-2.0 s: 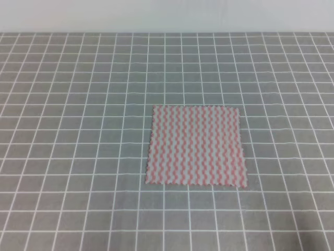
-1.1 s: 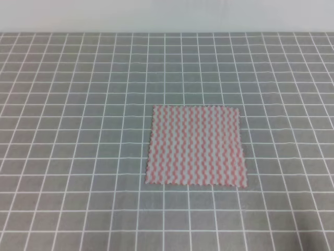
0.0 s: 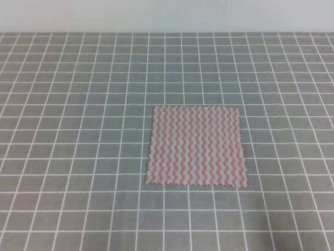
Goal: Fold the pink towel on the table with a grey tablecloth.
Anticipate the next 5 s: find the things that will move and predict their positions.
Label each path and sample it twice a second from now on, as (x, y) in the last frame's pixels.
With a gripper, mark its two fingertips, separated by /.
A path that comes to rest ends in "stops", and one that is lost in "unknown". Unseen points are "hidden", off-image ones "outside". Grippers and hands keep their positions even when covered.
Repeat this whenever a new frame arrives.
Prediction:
pink zigzag towel: (196, 145) (196, 145) (196, 145) (196, 145) (196, 145) (196, 145) (196, 145) (196, 145) (196, 145) (194, 143) (190, 133)
left gripper: outside outside outside outside outside (54, 192)/(58, 168) (103, 168)/(106, 157) (113, 165)/(116, 157) (113, 169)/(116, 160) (111, 177)/(114, 167) (147, 206)/(162, 184)
right gripper: outside outside outside outside outside (299, 168)/(312, 182) (247, 169)/(261, 181) (228, 166)/(243, 181) (219, 158)/(235, 176) (213, 143)/(232, 159) (205, 113)/(222, 128)

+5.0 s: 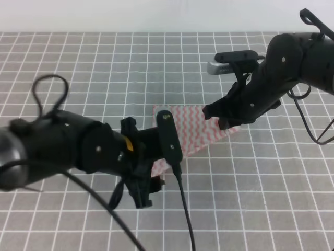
pink zigzag towel: (190, 133) (190, 132) (192, 130) (195, 125) (196, 123) (197, 121) (196, 120) stops
left gripper: (147, 206)/(162, 184) (153, 203)/(166, 180) (161, 188)/(171, 164) (171, 153)/(175, 143) (178, 134)/(180, 129) (176, 135)/(180, 130) (175, 129)/(179, 124) (175, 128)/(179, 116) (174, 126)/(179, 109) (176, 120)/(181, 103) (177, 135)/(182, 127)
right gripper: (205, 113)/(222, 128) (204, 113)/(221, 127) (206, 112)/(224, 125) (210, 107)/(227, 120) (214, 111)/(232, 122) (220, 108)/(236, 118) (219, 101)/(233, 112) (221, 101)/(233, 112) (223, 101)/(232, 113) (221, 104)/(230, 118) (218, 111)/(228, 127)

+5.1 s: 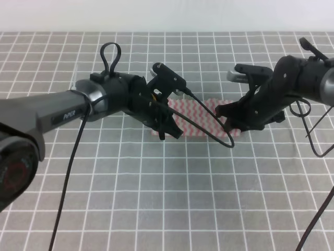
pink zigzag towel: (196, 118) (189, 117) (183, 116) (177, 116) (174, 117) (171, 118) stops
left gripper: (177, 138)/(182, 132) (166, 114)/(171, 108) (155, 91)/(159, 84) (145, 74)/(149, 66) (143, 81)/(148, 73) (141, 89)/(146, 81) (133, 87)/(138, 76) (101, 59)/(102, 36) (81, 43)/(81, 11) outside outside
right gripper: (217, 112)/(228, 129) (201, 108)/(211, 124) (186, 104)/(194, 119) (171, 102)/(179, 114) (163, 105)/(170, 112) (154, 108)/(160, 110) (154, 96)/(160, 93) (161, 41)/(181, 46) (187, 16)/(211, 40) (244, 40)/(255, 97) (281, 82)/(297, 150)

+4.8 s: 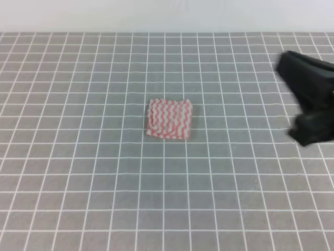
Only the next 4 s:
right gripper: (279, 65)/(291, 133) (284, 106)/(306, 177) outside outside outside outside outside outside outside

